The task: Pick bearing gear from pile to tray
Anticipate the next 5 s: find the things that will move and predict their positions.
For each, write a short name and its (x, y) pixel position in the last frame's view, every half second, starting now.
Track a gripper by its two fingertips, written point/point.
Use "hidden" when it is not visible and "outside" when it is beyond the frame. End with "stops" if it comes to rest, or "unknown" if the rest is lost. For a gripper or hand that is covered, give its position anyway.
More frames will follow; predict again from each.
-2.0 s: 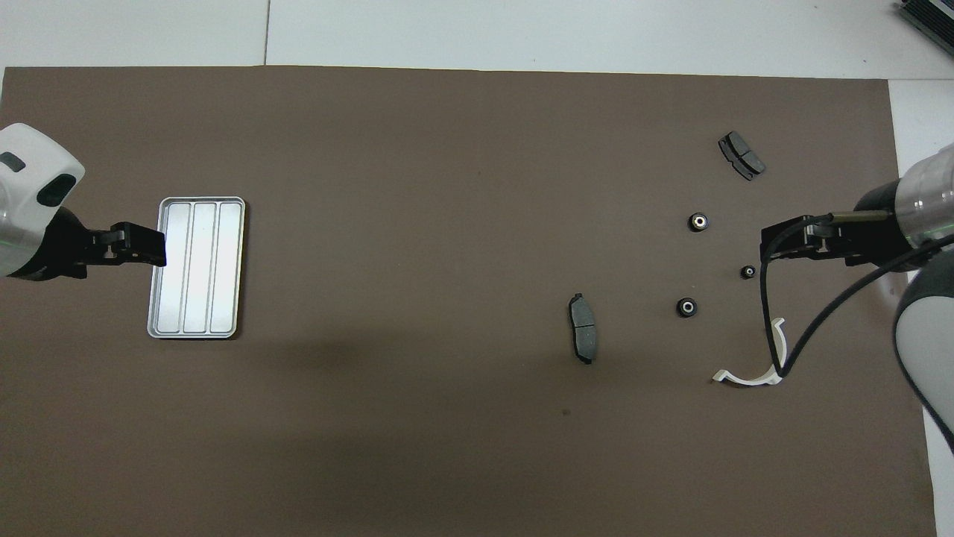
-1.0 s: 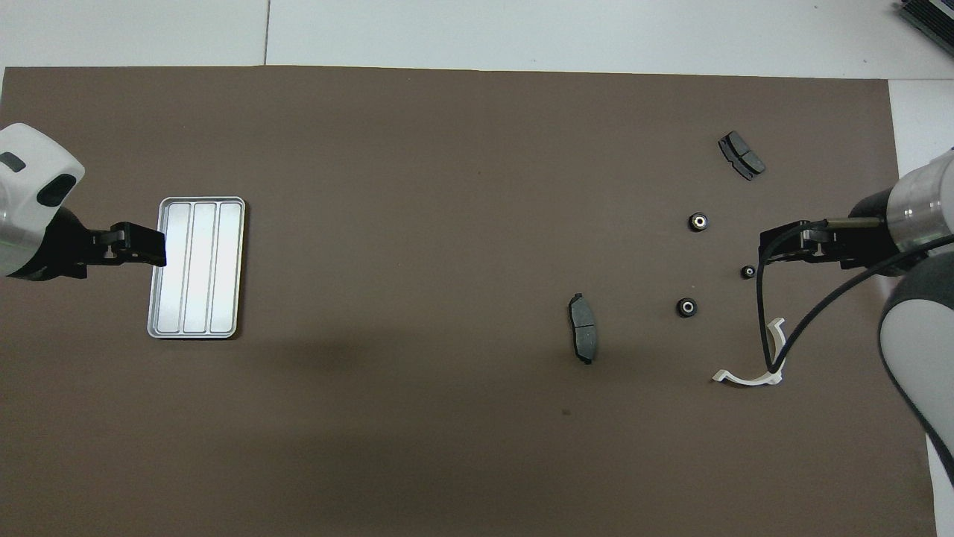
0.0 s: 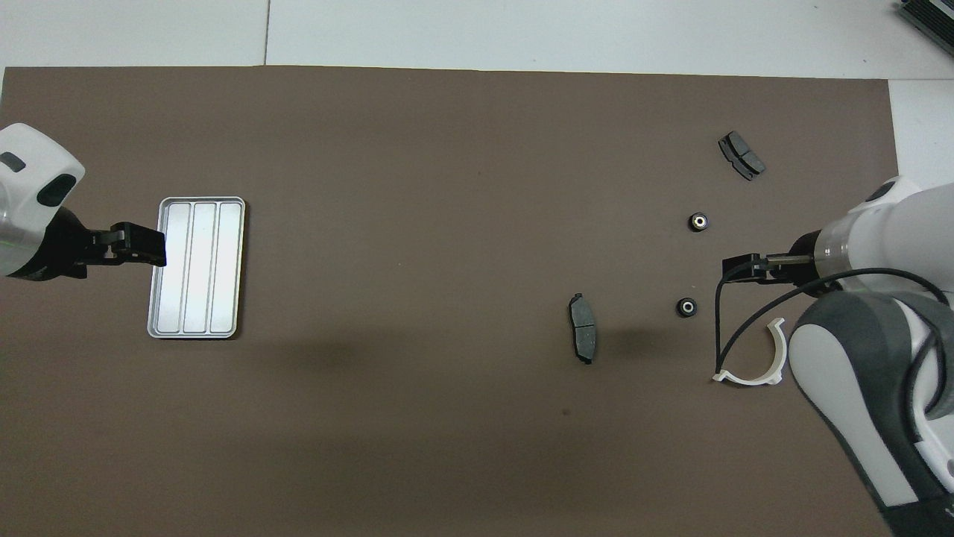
black bearing gear: (686, 307) (686, 307) (686, 307) hidden hidden hidden hidden hidden hidden hidden (443, 298)
robot's left gripper: (153, 255)/(77, 267) (153, 255)/(77, 267) (153, 255)/(77, 267) (153, 255)/(77, 267) (154, 255)/(77, 267) (137, 251)/(59, 265) (165, 260)/(87, 270) (191, 263)/(114, 271) (196, 268)/(121, 276) (205, 272)/(131, 280) (337, 269)/(269, 278)
robot's right gripper: (765, 282)/(707, 281) (729, 283)/(680, 283) (714, 298)/(674, 298) (703, 303)/(672, 304) (694, 296)/(675, 297) (638, 282)/(618, 280) (546, 282)/(527, 276) (463, 289)/(445, 281) (457, 300)/(437, 291) (521, 271)/(471, 251) (631, 249)/(578, 235)

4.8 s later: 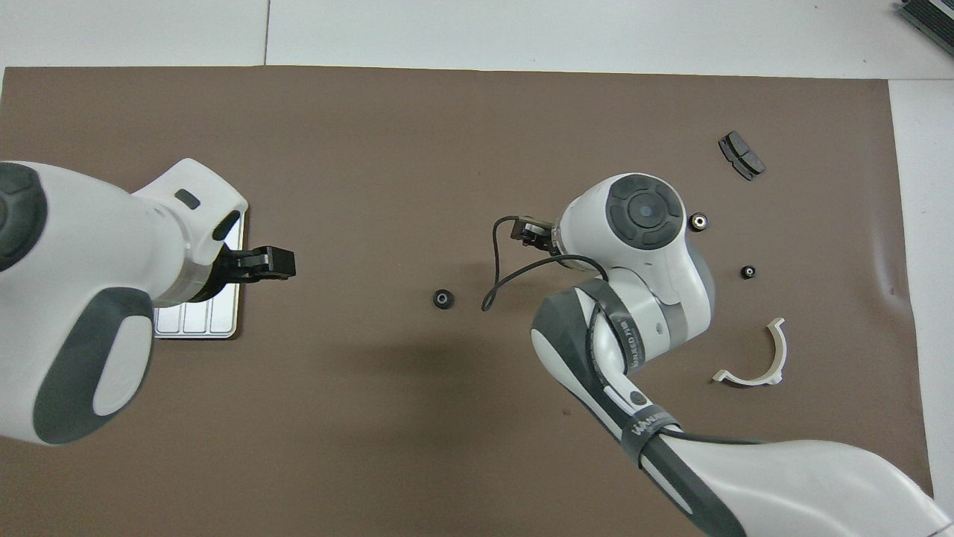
black bearing gear: (443, 298) (443, 298) (443, 298) (443, 298) hidden hidden hidden hidden hidden hidden (270, 219)
robot's left gripper: (268, 267)/(196, 276) (394, 269)/(331, 278) (450, 269)/(393, 274) (460, 273)/(407, 277) (467, 287)/(416, 291) (460, 293)/(420, 296) (458, 290)/(427, 292) (452, 289)/(432, 290) (452, 289)/(432, 290) (426, 259)/(407, 262) (306, 211)/(286, 214)
robot's right gripper: (578, 258)/(527, 240) (677, 237)/(623, 228) (720, 217)/(667, 211) (724, 214)/(674, 209) (712, 222)/(679, 219) (708, 215)/(690, 213) (702, 205)/(682, 203) (688, 205)/(668, 203) (633, 224)/(611, 221) (577, 243)/(556, 239) (512, 272)/(492, 268)

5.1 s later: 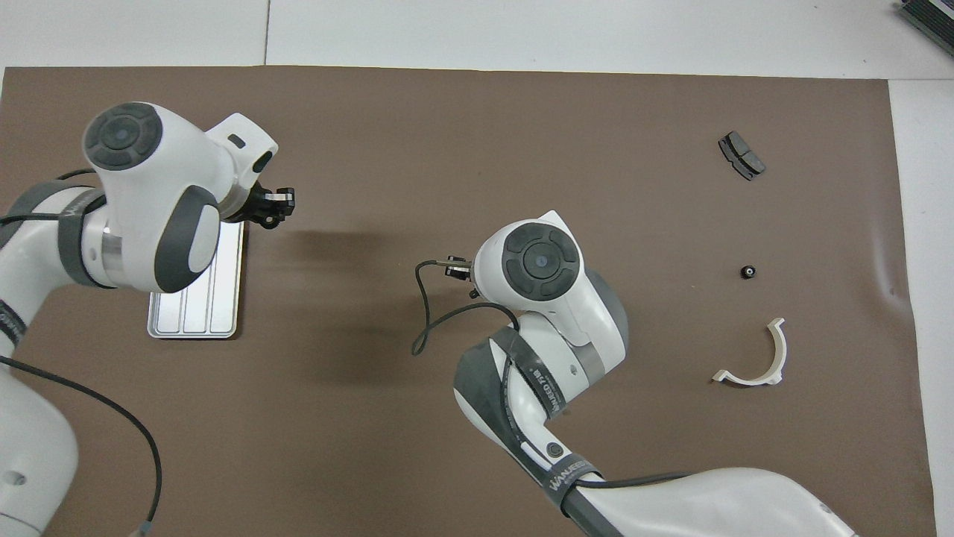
black bearing gear: (270, 219) (192, 245) (182, 260) hidden hidden hidden (191, 265) stops
robot's left gripper: (271, 210)/(249, 212) (187, 243)/(166, 243) (193, 254)/(170, 253) (248, 231)/(216, 233) (409, 257)/(375, 261) (459, 251)/(413, 253) (476, 250)/(435, 249) (488, 279)/(451, 277) (483, 288)/(452, 285) (477, 289)/(458, 287) (454, 271)/(434, 271)
robot's right gripper: (497, 280)/(477, 277) (479, 291)/(460, 288) (493, 286)/(458, 279) (564, 259)/(521, 250) (666, 258)/(620, 255) (742, 256)/(696, 260) (772, 263)/(732, 267) (766, 263)/(733, 267) (763, 268)/(736, 271) (758, 270)/(745, 272) (743, 264)/(730, 265)

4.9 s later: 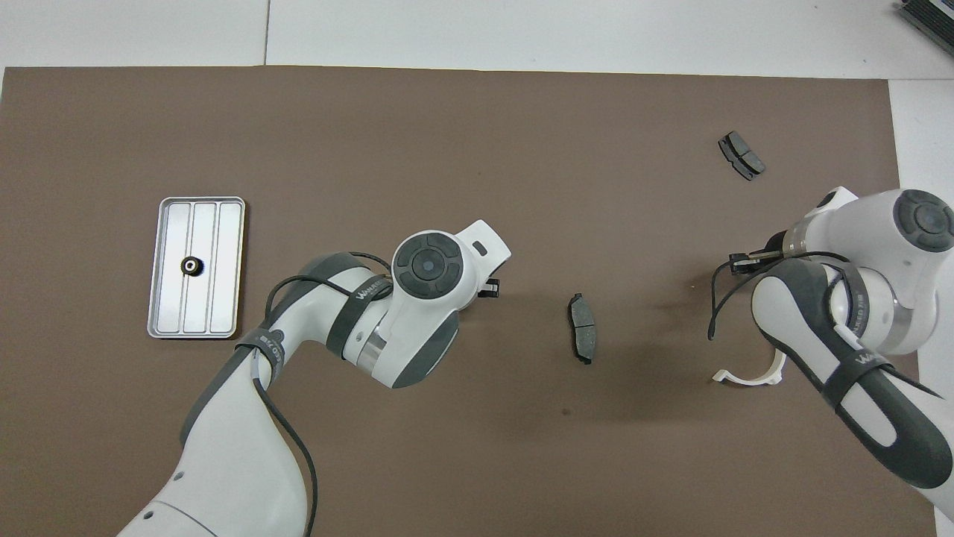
black bearing gear: hidden (286, 219) (262, 218) (201, 271) (173, 295) hidden (173, 295) stops
robot's left gripper: (467, 285)/(447, 284) (338, 218)/(318, 220) (180, 241)/(158, 240) (175, 289)/(155, 286) (189, 266)/(145, 260) (363, 250)/(319, 256) (444, 234)/(408, 240) (470, 237)/(439, 240) (483, 266)/(454, 268) (481, 271)/(456, 272) (475, 271)/(461, 271)
robot's right gripper: (750, 266)/(737, 266) (683, 259)/(670, 258) (574, 266)/(561, 263) (489, 280)/(477, 275) (500, 278)/(461, 263) (574, 242)/(522, 228) (656, 239)/(599, 228) (748, 234)/(681, 227) (825, 227)/(751, 220) (851, 241)/(773, 240) (852, 244)/(776, 251)

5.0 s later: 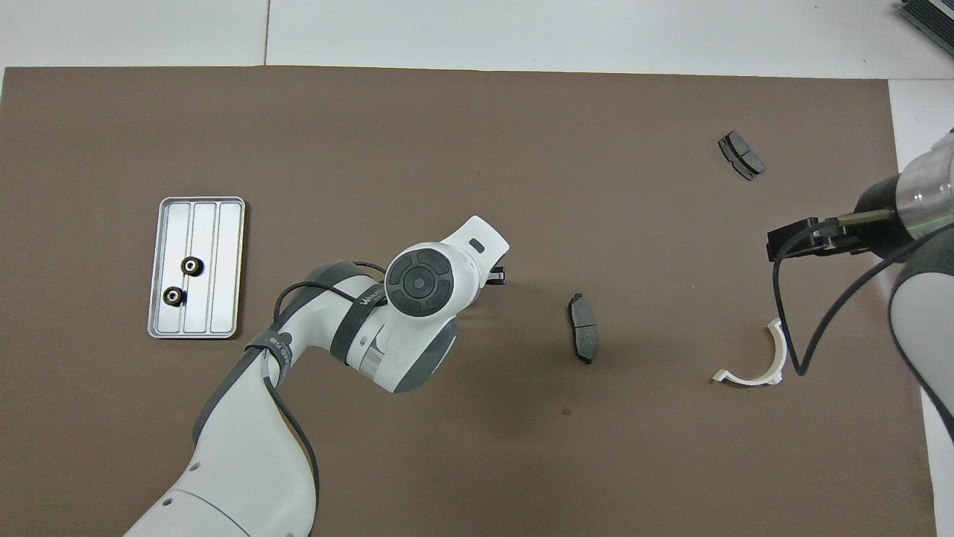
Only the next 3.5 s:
small black bearing gear: hidden hidden hidden (260, 219) (197, 251) (210, 263) stops
robot's left gripper: (475, 271)/(461, 271) (472, 270)/(459, 271) (392, 216)/(378, 218) (246, 207)/(232, 208) (196, 248)/(183, 247) (208, 241)/(158, 238) (163, 238)/(100, 235) (95, 285)/(16, 283)

